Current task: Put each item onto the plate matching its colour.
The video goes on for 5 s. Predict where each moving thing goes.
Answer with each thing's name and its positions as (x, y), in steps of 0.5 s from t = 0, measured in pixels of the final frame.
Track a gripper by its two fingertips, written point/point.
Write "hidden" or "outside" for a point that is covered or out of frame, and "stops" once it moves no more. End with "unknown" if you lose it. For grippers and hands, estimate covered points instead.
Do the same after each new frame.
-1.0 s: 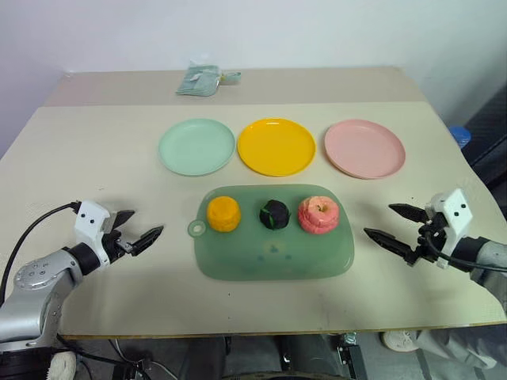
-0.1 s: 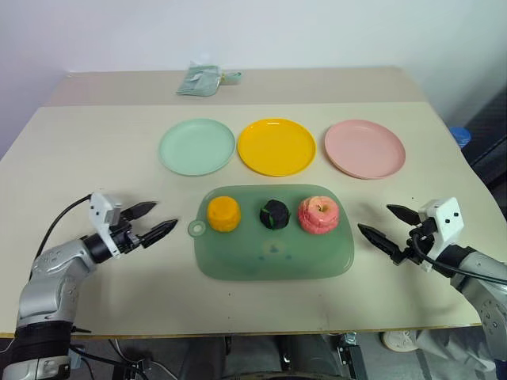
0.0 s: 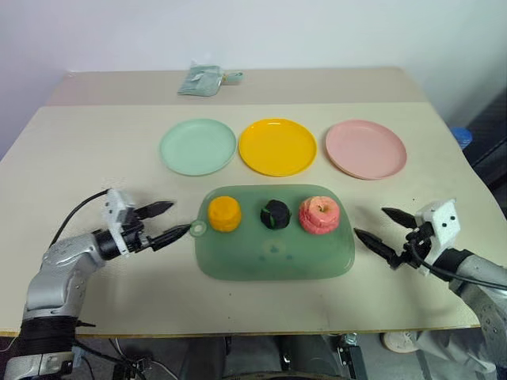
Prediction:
yellow-orange round cake-shaped item: (223, 214) (224, 214) (227, 201) (255, 168) (266, 154) stops
dark green round item: (274, 215) (274, 215) (274, 215) (274, 215) (274, 215) (274, 215) (266, 201) (269, 206) (270, 207) (242, 160) (212, 145)
left gripper: (174, 203)/(192, 226) (211, 197)/(224, 220) (241, 180)/(251, 203) (260, 151)/(275, 161) (257, 122)/(275, 150) (280, 199)/(282, 237) (261, 179)/(268, 196) (242, 154)/(256, 178) (270, 188)/(270, 217) (245, 152)/(249, 168) (215, 135)/(222, 145)
right gripper: (381, 208)/(353, 229) (366, 217)/(341, 240) (354, 222)/(330, 249) (349, 219)/(323, 245) (349, 218)/(322, 244) (346, 219)/(322, 246) (345, 219)/(320, 245) (345, 219)/(319, 245) (344, 221)/(318, 247) (344, 223)/(318, 248) (343, 214)/(317, 239)

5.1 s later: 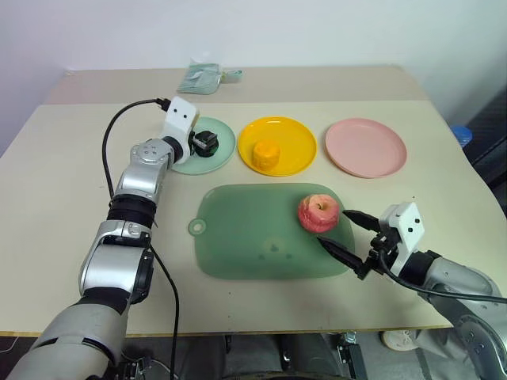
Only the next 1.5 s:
pink apple: (318, 215) (320, 214) (324, 201) (370, 144)
left gripper: (209, 134)/(216, 142) (241, 191)/(250, 226) (242, 206)/(253, 241) (228, 198)/(243, 229)
right gripper: (342, 211)/(317, 237) (338, 194)/(311, 217) (337, 188)/(314, 205) (374, 132)/(349, 138)

